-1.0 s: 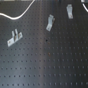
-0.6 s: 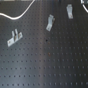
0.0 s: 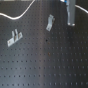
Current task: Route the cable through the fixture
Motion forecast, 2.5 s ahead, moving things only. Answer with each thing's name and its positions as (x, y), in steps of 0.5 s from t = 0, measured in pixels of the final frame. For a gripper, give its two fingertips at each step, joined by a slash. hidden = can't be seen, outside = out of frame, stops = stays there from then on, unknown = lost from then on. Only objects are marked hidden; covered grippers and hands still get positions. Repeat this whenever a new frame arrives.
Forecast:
white cable: (62, 1) (59, 1) (59, 2) (58, 4) (58, 4) (57, 4)
robot gripper: (69, 4)/(70, 2) (63, 4)/(64, 2) (63, 6)/(64, 4) (63, 8)/(64, 6) (63, 8)/(64, 6) (62, 9)/(63, 7)

